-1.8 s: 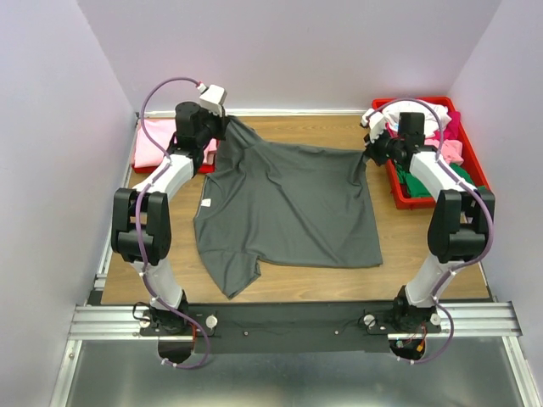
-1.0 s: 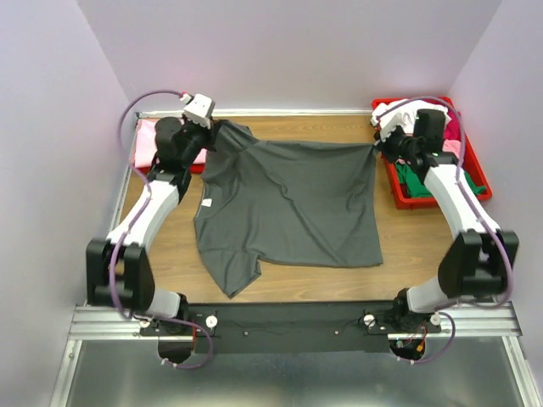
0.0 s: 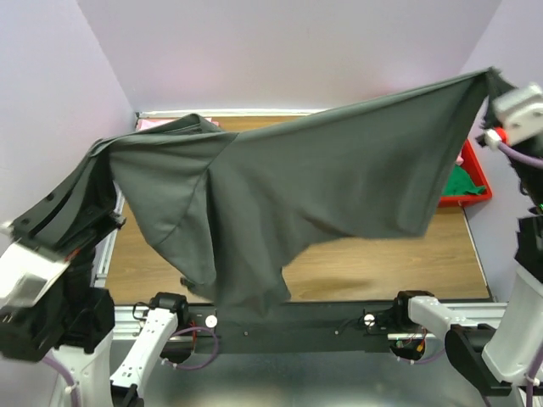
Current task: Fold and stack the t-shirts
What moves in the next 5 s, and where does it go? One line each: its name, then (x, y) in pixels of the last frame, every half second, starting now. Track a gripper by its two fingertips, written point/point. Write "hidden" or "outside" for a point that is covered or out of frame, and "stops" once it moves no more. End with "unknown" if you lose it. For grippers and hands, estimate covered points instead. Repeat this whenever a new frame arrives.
dark gray t-shirt: (268, 188) (295, 253) (289, 238) (287, 226) (290, 214) (267, 160) (286, 186) (293, 224) (294, 236) (293, 229) (293, 227)
robot's left gripper: (101, 136)/(101, 136) (215, 144)/(215, 144) (223, 142)/(223, 142) (221, 136)/(221, 136) (216, 136)/(216, 136) (124, 121)/(124, 121) (112, 98)/(112, 98) (220, 157)/(220, 157) (224, 148)/(224, 148) (219, 141)/(219, 141) (221, 141)/(221, 141)
robot's right gripper: (486, 65)/(486, 65) (373, 156)/(373, 156) (352, 161)/(352, 161) (355, 153)/(355, 153) (366, 143)/(366, 143) (433, 64)/(433, 64) (440, 58)/(440, 58) (358, 169)/(358, 169) (354, 158)/(354, 158) (357, 148)/(357, 148) (357, 150)/(357, 150)

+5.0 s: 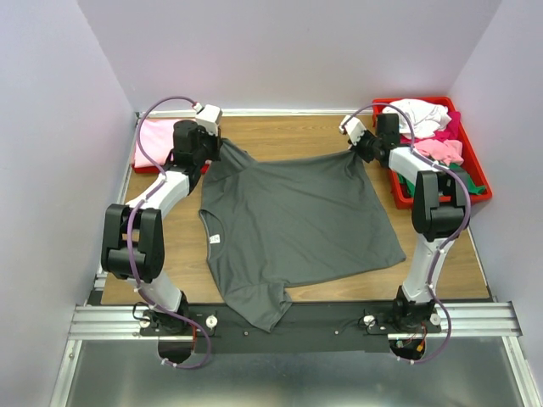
dark gray t-shirt: (293, 227) (293, 229) (294, 233) (295, 237) (295, 239) stops
robot's left gripper: (221, 141)/(221, 141) (225, 147)/(225, 147) (228, 157)/(228, 157) (231, 168)/(231, 168) (240, 179)/(240, 179) (235, 183)/(235, 183) (236, 186)/(236, 186) (236, 190)/(236, 190) (237, 192)/(237, 192) (238, 196)/(238, 196) (240, 198)/(240, 198)
robot's right gripper: (357, 150)/(357, 150) (358, 151)/(358, 151) (360, 157)/(360, 157) (365, 159)/(365, 159) (366, 164)/(366, 164) (369, 167)/(369, 167) (371, 174)/(371, 174) (373, 184)/(375, 180) (368, 180)/(379, 164) (359, 186)/(370, 170) (358, 187)/(370, 171)

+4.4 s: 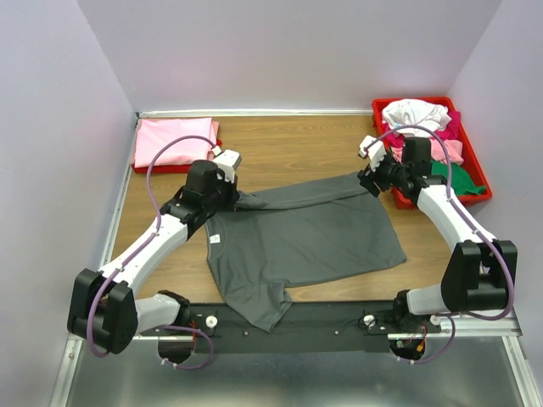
robot's left gripper: (239, 195)/(239, 195) (239, 199)/(239, 199) (242, 198)/(242, 198) (227, 213)/(247, 215) (230, 200)/(245, 200) (243, 211)/(256, 213) (247, 216)/(259, 219) (254, 227)/(265, 231) (266, 234)/(278, 238) (264, 213)/(278, 218) (258, 214)/(271, 218)
robot's right gripper: (360, 183)/(372, 167) (358, 187)/(370, 171) (358, 187)/(370, 171) (359, 186)/(370, 171) (355, 191)/(366, 175) (353, 194)/(364, 179) stops

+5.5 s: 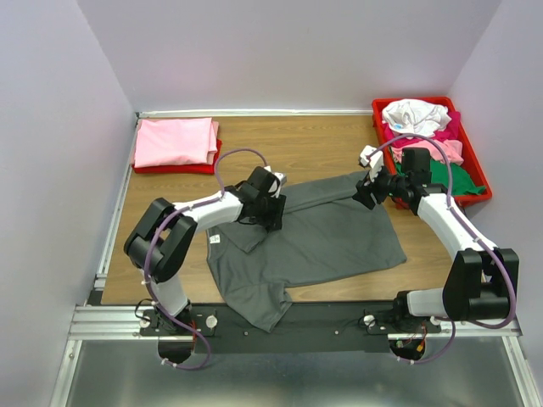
robot's left gripper: (269, 223)/(281, 227) (277, 224)/(289, 229) (265, 211)/(283, 216) (202, 199)/(212, 193) (202, 203)/(211, 197) (208, 202)/(209, 201) (201, 205)/(201, 205) (189, 208)/(198, 200) (212, 177)/(229, 175) (201, 202)/(214, 195) (195, 217)/(210, 207)
robot's right gripper: (353, 196)/(363, 181) (353, 196)/(364, 181) (353, 196)/(364, 181) (353, 198)/(363, 183) (353, 199)/(362, 183) (352, 199)/(362, 184) (353, 200)/(362, 184) (353, 200)/(362, 185) (357, 230)/(356, 205) (353, 183)/(367, 172) (354, 177)/(369, 173)

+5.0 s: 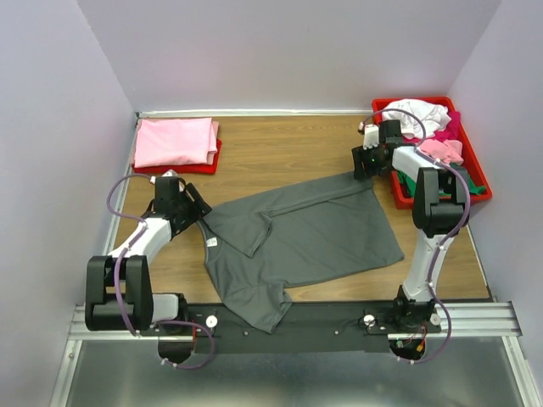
dark gray t-shirt: (294, 242) (295, 236) (293, 217) stops
robot's left gripper: (195, 218)/(210, 208) (205, 211)/(206, 211) (200, 190)/(207, 186) (189, 139)/(212, 140) (285, 267)/(291, 272) (273, 296)/(284, 305) (271, 292)/(281, 301) (272, 294)/(278, 300) (271, 294)/(272, 295) (268, 289)/(268, 289) (283, 280)/(283, 280)
robot's right gripper: (355, 177)/(369, 173) (359, 172)/(359, 172) (353, 149)/(354, 148) (349, 135)/(368, 122) (347, 214)/(353, 196) (351, 216)/(358, 199) (351, 218)/(358, 201) (350, 219)/(357, 202) (352, 219)/(359, 203) (352, 219)/(359, 202) (365, 220)/(377, 203)

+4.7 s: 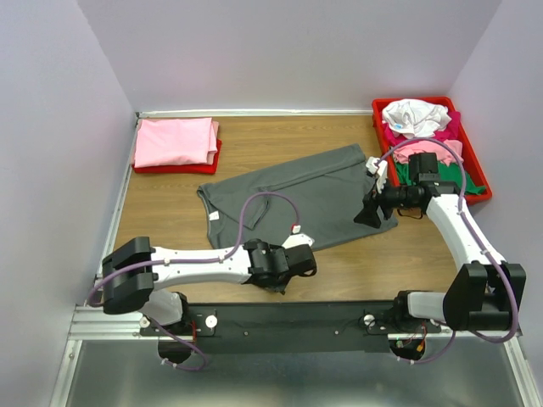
dark gray t-shirt: (293, 215) (293, 215) (293, 215) (293, 215) (293, 215) (293, 215) (293, 213) (294, 211) (294, 210) (294, 207) (295, 202)
robot's left gripper: (277, 283)/(277, 283) (275, 285)/(282, 290) (274, 287)/(283, 296) (271, 293)/(278, 302) (272, 298)/(273, 299) (274, 291)/(274, 291) (269, 276)/(269, 276) (264, 273)/(264, 273) (261, 270)/(261, 270) (258, 258)/(258, 258) (247, 227)/(247, 227)
robot's right gripper: (355, 219)/(363, 202) (367, 222)/(378, 205) (364, 225)/(375, 210) (363, 226)/(373, 211) (362, 226)/(373, 211) (364, 226)/(375, 211) (384, 232)/(390, 214) (395, 236)/(395, 220) (394, 227)/(394, 226) (393, 206)/(393, 206) (386, 189)/(386, 189)

